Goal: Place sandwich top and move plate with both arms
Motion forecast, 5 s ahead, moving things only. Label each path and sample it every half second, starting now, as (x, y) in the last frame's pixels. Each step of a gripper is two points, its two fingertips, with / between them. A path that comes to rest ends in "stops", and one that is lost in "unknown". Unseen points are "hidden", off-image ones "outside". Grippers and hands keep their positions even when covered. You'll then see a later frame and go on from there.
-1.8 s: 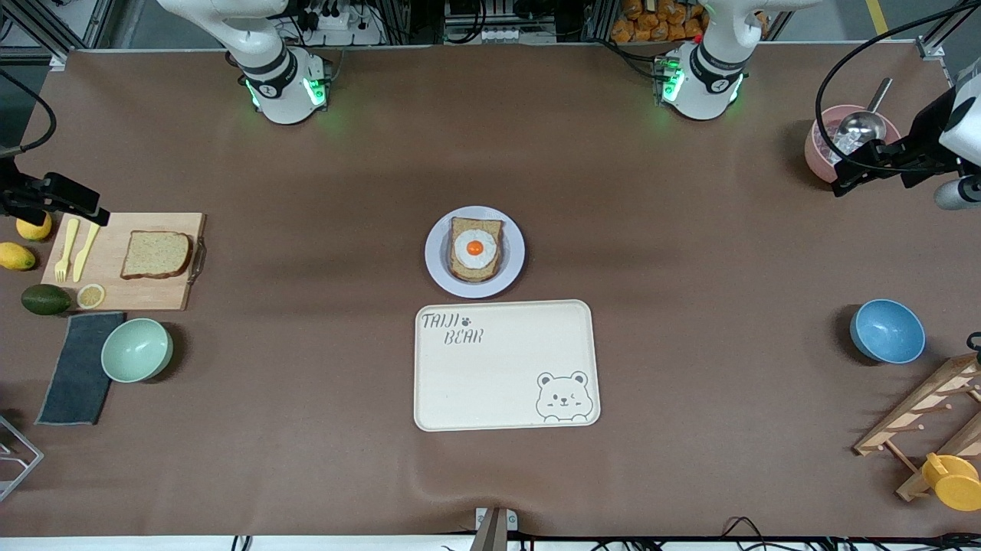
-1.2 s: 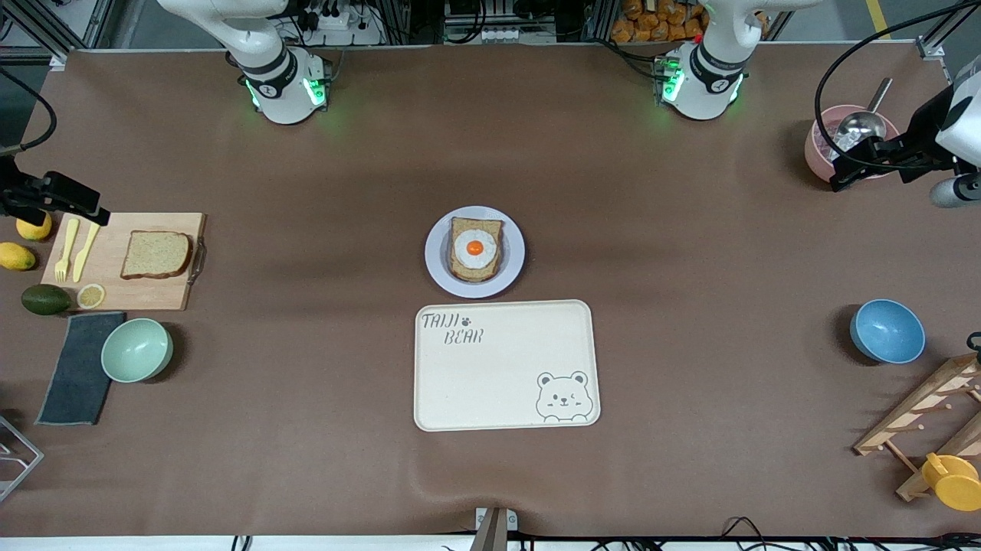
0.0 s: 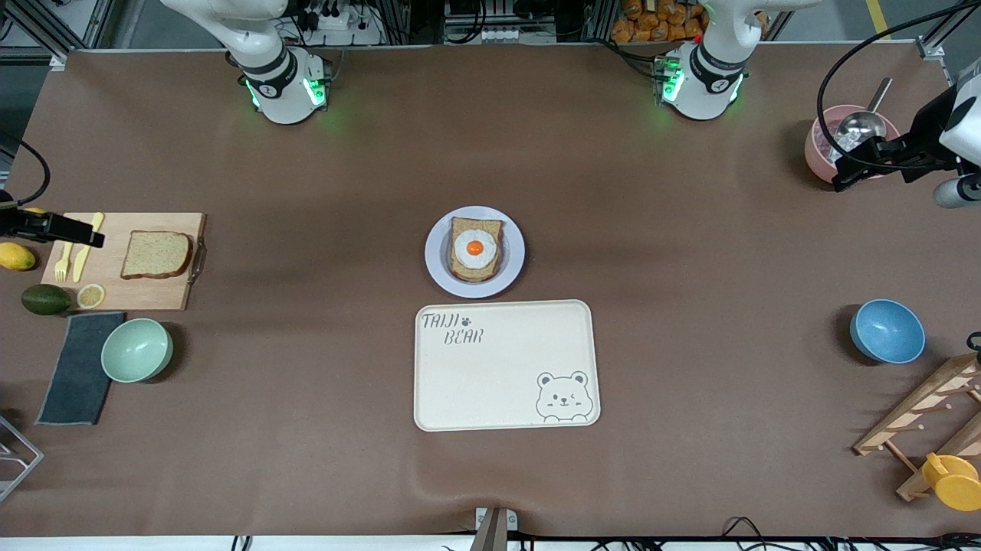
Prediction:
robot's right gripper: (50, 236)/(101, 241) (42, 238)/(89, 241) (55, 245)/(96, 243) (69, 252)/(104, 250) (86, 261)/(116, 258) (98, 266)/(124, 262) (114, 269)/(132, 265) (118, 263)/(135, 260) (129, 259)/(136, 258) stops

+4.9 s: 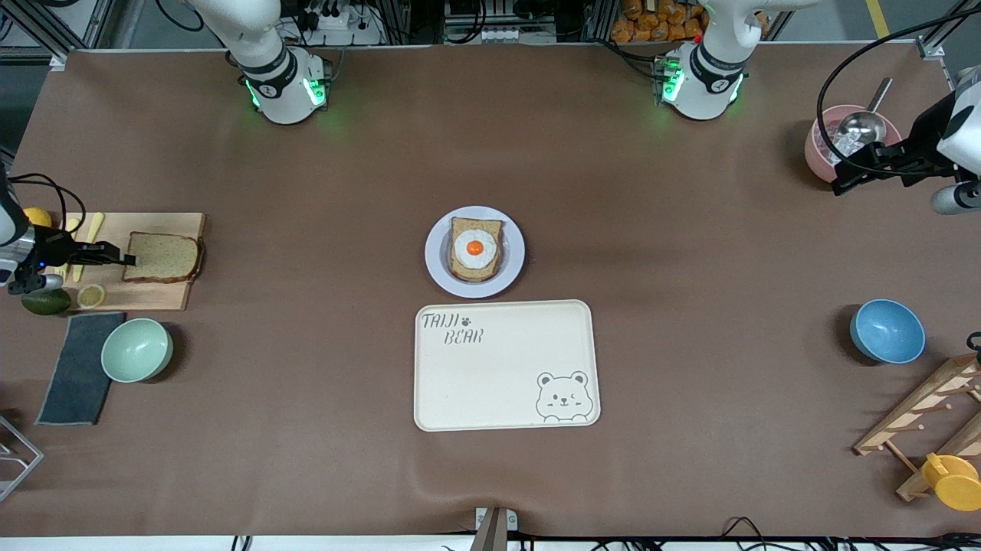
plain bread slice: (161, 257) (167, 259) (194, 261) (250, 261) (309, 254) (375, 253) (417, 251) (443, 246) (469, 242) stops
robot's right gripper: (131, 261)/(133, 260) (134, 262)/(136, 262) (163, 266)/(164, 266) (216, 269)/(217, 268) (278, 264)/(280, 263) (348, 261)/(349, 260) (415, 256)/(417, 255) (435, 248)/(437, 248) (442, 245)/(444, 244) (439, 245)/(445, 243) (429, 250)/(453, 247)

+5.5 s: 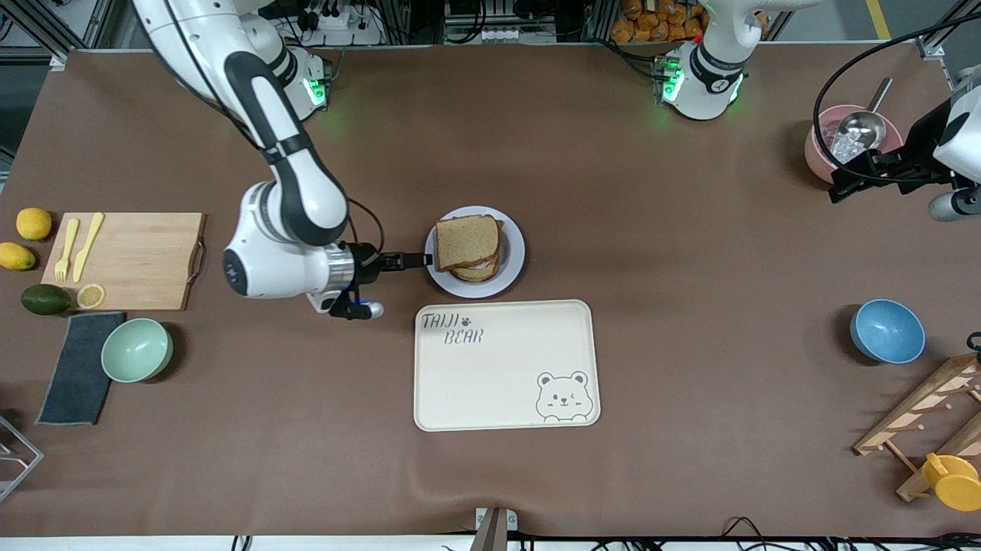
robot's left gripper: (834, 197)/(897, 189) (808, 207)/(866, 202) (747, 239)/(797, 239) (679, 229)/(722, 236) (643, 237)/(678, 251) (603, 238)/(629, 249) (589, 242)/(608, 253) (563, 246)/(579, 257) (544, 250)/(556, 260) (526, 249)/(537, 257) (520, 253)/(529, 261)
robot's right gripper: (404, 259)/(431, 258) (347, 278)/(375, 279) (269, 294)/(300, 295) (200, 303)/(235, 296) (135, 257)/(182, 249) (75, 221)/(134, 213) (54, 226)/(117, 222) stops

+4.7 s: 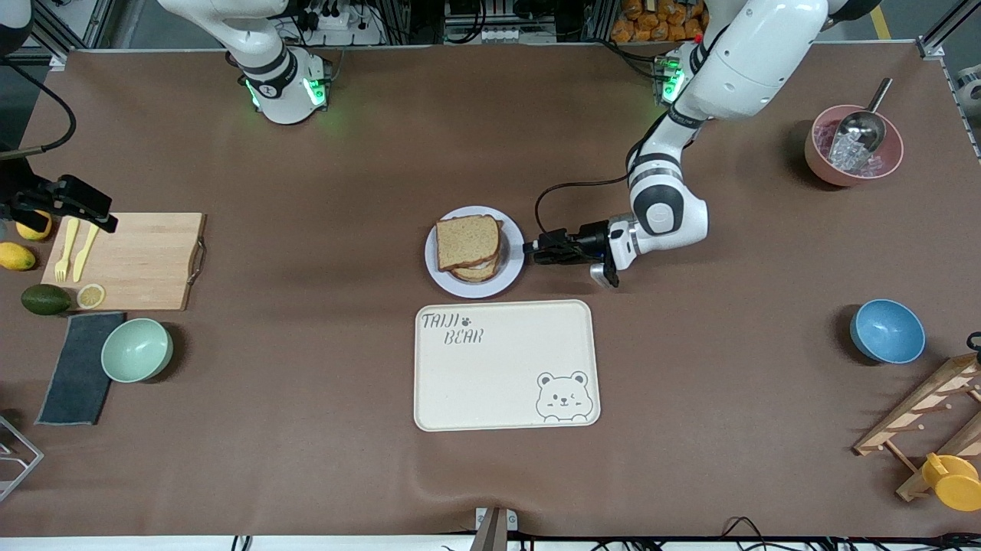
plain bread slice: (468, 242) (467, 242) (465, 242) (464, 242) (453, 241) (448, 248) (464, 282) (477, 319) (504, 342) (514, 356) (515, 364)
round white plate: (475, 253) (474, 252) (473, 252) (472, 251) (461, 251) (456, 259) (474, 291) (490, 325) (517, 348) (527, 359) (529, 367)
bread slice with fried egg: (475, 249) (475, 249) (474, 248) (474, 248) (462, 248) (456, 256) (473, 288) (488, 324) (514, 345) (525, 357) (526, 365)
robot's left gripper: (523, 250)/(533, 258) (520, 254)/(528, 261) (513, 251)/(519, 257) (511, 251)/(512, 252) (501, 248)/(501, 249) (498, 257)/(498, 257) (520, 286)/(520, 286) (534, 314)/(534, 314) (562, 332)/(562, 332) (569, 344)/(569, 344) (567, 350)/(567, 350)

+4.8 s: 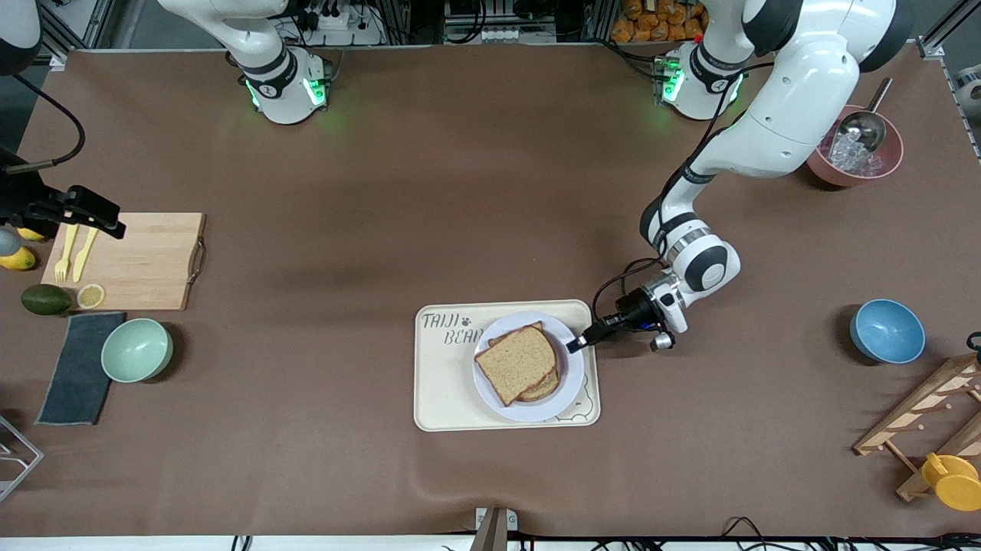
robot's left gripper: (569, 350)/(569, 350) (568, 352)/(568, 352) (569, 352)/(570, 353) (577, 353)/(580, 353) (577, 355)/(580, 353) (578, 357)/(583, 354) (584, 359)/(593, 357) (588, 358)/(601, 359) (592, 352)/(613, 358) (612, 350)/(641, 359) (646, 333)/(685, 344)

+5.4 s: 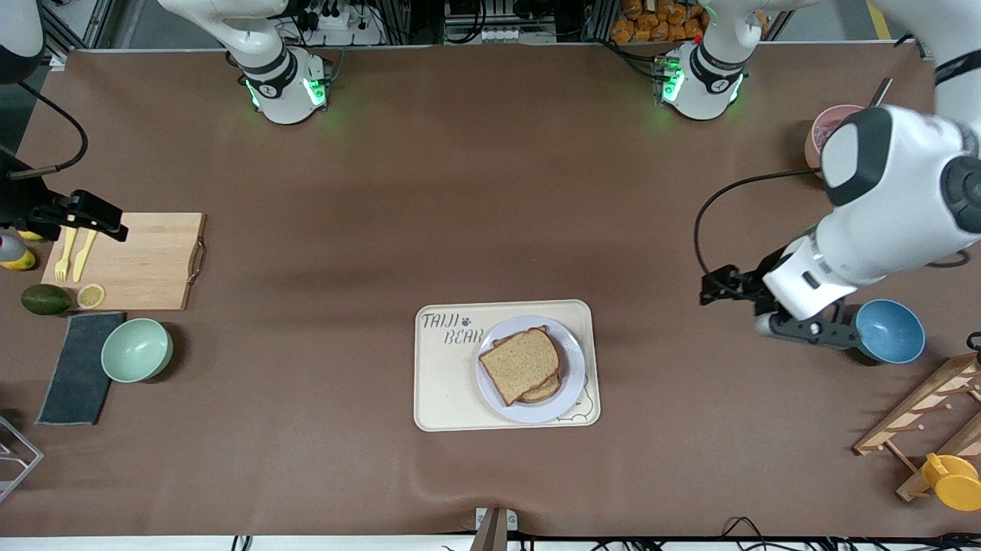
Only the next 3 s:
robot's left gripper: (702, 301)/(752, 310) (776, 253)/(838, 259) (845, 235)/(912, 234) (857, 199)/(927, 197) (868, 184)/(937, 180) (864, 189)/(932, 186) (862, 188)/(931, 185)

